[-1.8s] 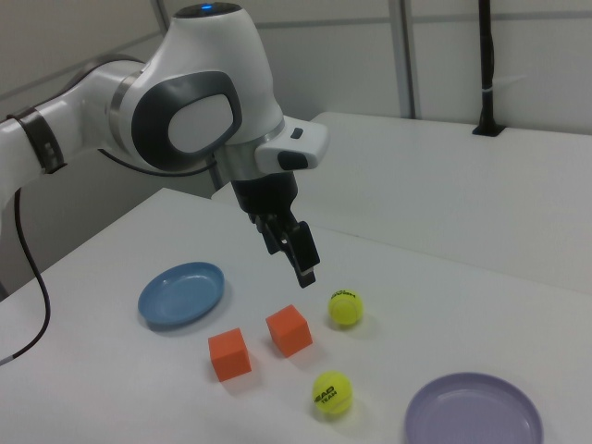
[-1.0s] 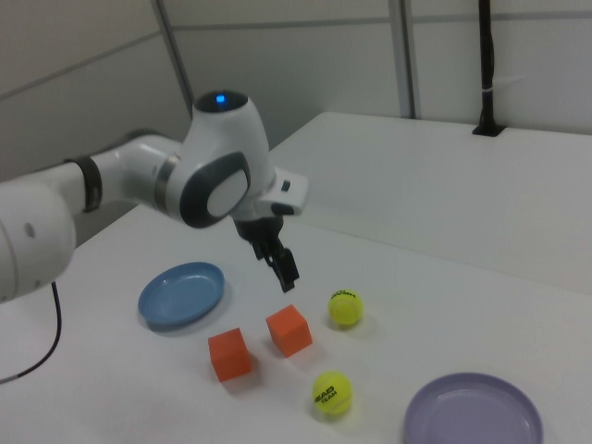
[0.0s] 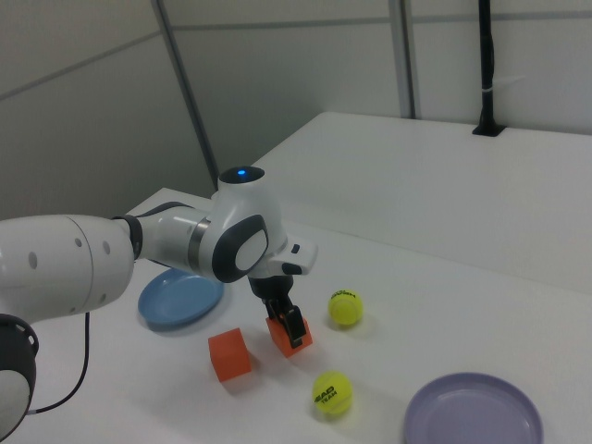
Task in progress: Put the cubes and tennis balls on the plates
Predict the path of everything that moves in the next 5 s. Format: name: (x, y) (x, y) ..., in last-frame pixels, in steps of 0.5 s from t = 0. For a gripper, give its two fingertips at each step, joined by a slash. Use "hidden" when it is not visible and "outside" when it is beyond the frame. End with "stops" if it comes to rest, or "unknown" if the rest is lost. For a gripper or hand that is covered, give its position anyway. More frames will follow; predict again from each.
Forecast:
orange cube: (289, 330) (289, 328) (289, 326) (299, 324) (282, 305) (257, 281) (231, 257) (193, 260) (167, 268) (171, 268) (175, 269)
gripper: (297, 346)/(276, 318) (292, 347)/(271, 320) (293, 341)/(272, 315) (306, 339)/(285, 313) (311, 343)/(289, 317) (309, 337)/(293, 317) (256, 277)/(238, 262) (171, 274)/(152, 264) (171, 282)/(153, 273) (173, 286)/(150, 272) (180, 260)/(156, 244)

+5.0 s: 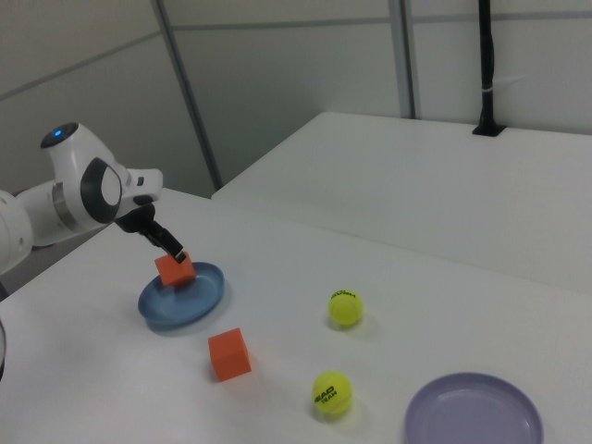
orange cube: (175, 269) (181, 278) stops
orange cube: (229, 354) (229, 354) (229, 354) (229, 354) (229, 354) (218, 333) (198, 295) (178, 258) (168, 246) (167, 254) (169, 258)
gripper: (182, 259)/(158, 243) (218, 292)/(200, 272) (230, 319)/(216, 291) (231, 348)/(223, 318) (231, 364)/(225, 334) (232, 363)/(226, 340) (221, 280)/(213, 261) (187, 247)/(175, 231) (170, 254)/(157, 240) (175, 260)/(161, 246) (176, 267)/(162, 252)

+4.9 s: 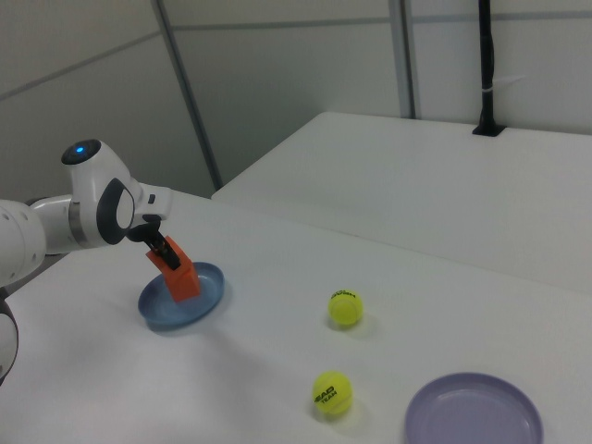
yellow tennis ball: (332, 392) (332, 392) (332, 392) (332, 392) (332, 392) (333, 392) (336, 391) (338, 390) (367, 397) (399, 405) (432, 413)
gripper: (176, 266)/(163, 251) (175, 260)/(155, 237) (188, 228)/(168, 206) (292, 292)/(270, 262) (325, 361)/(302, 325) (333, 391)/(309, 354) (340, 412)/(317, 376) (349, 413)/(332, 386) (414, 396)/(395, 363) (456, 430)/(438, 395) (447, 365)/(421, 321)

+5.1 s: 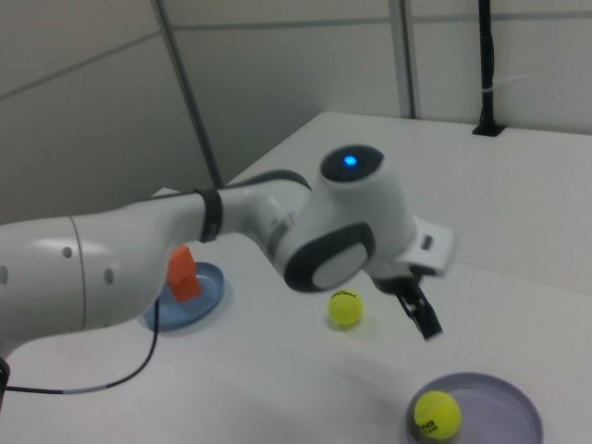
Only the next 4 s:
yellow tennis ball: (345, 307) (346, 309) (347, 310) (373, 325) (430, 358) (488, 390) (491, 408) (499, 406) (506, 405)
gripper: (434, 341)/(407, 300) (364, 299)/(339, 268) (357, 319)/(332, 290) (363, 317)/(346, 293) (406, 303)/(390, 276) (500, 409)/(484, 372) (481, 396)/(456, 352) (322, 275)/(293, 243) (285, 277)/(255, 248)

